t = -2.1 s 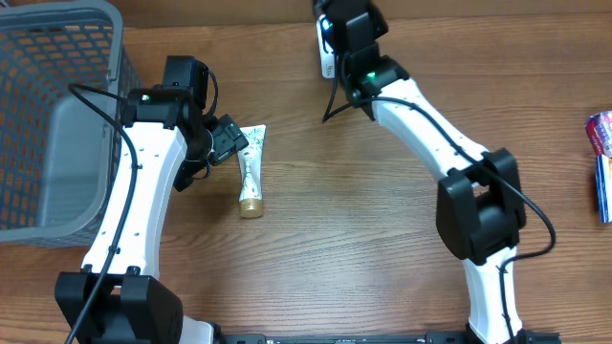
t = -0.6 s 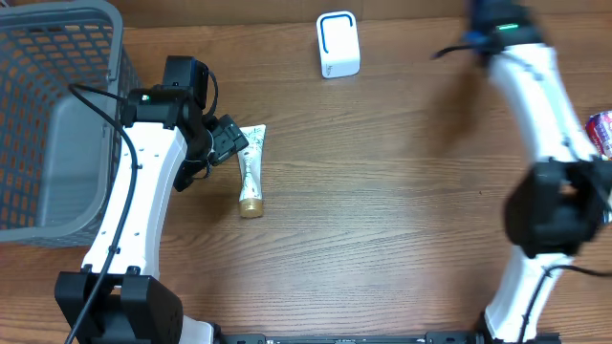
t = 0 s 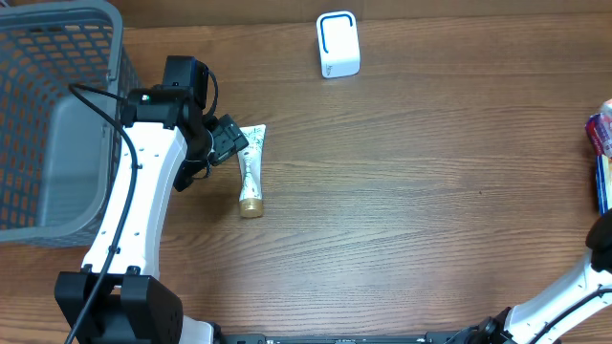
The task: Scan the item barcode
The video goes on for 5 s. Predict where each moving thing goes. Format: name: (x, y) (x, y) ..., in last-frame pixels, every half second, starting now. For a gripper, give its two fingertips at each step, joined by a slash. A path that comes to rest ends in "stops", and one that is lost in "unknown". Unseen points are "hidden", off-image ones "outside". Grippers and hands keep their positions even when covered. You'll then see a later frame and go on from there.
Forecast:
small orange packet: (609, 111) (591, 138) (579, 158) (580, 159) hidden (580, 159) stops
white tube with gold cap: (251, 169) (251, 169) (251, 169) (251, 169) (251, 169) (252, 169) (300, 168) (319, 167) (318, 167) (319, 167) (322, 154)
robot's left gripper: (193, 179)/(234, 149) (193, 179)/(234, 149) (193, 179)/(234, 149) (194, 173)/(235, 143) (198, 169)/(236, 141) (240, 182)/(260, 172) (305, 183)/(323, 181) (246, 119)/(292, 104) (193, 118)/(235, 94) stops
robot's right gripper: outside (589, 143)/(590, 143) (595, 138)/(606, 153) (518, 61)/(542, 98) (383, 74)/(418, 89) (363, 81)/(399, 93) (369, 89)/(408, 100) (362, 102)/(401, 112) (307, 158)/(337, 161) (306, 173)/(328, 174) (324, 172)/(326, 172)

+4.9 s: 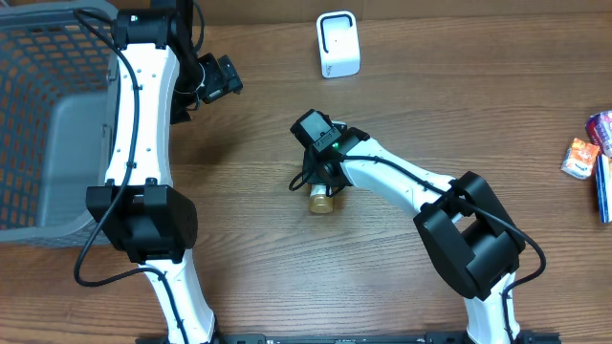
small orange packet: (580, 159) (580, 159) (580, 159) (580, 159) (580, 159) hidden (582, 160) (590, 168) (599, 175) stops
white tube with gold cap: (320, 166) (328, 122) (335, 78) (340, 41) (374, 44) (506, 46) (545, 113) (564, 133) (582, 154) (586, 158) (586, 158)
robot's right gripper: (320, 173)/(327, 174) (333, 101)/(335, 101) (342, 19)/(344, 20) (335, 50)/(337, 51) (348, 57)/(349, 58) (548, 43)/(549, 45) (538, 126)/(540, 127) (557, 144)/(560, 145) (597, 119)/outside outside (496, 132)/(545, 156)

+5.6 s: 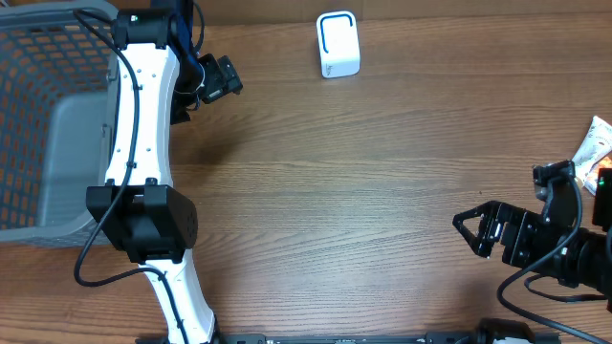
robot's right gripper: (457, 222)/(503, 235) (422, 212)/(462, 199) (420, 234)/(465, 206) (422, 217)/(470, 191) (429, 204)/(480, 184) (450, 197)/(503, 190) (460, 193)/(513, 192) stops

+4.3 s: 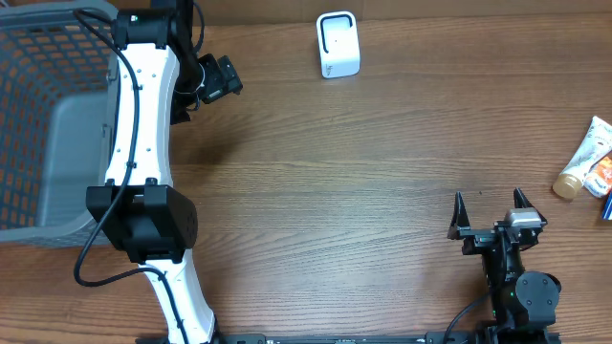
robot's left gripper: (192, 118)/(234, 95) (192, 118)/(234, 94) (188, 86)/(244, 71) (195, 155)/(248, 158) (166, 206)/(222, 206) (179, 206)/(232, 208) (184, 199)/(235, 201) (170, 205)/(221, 200) stops

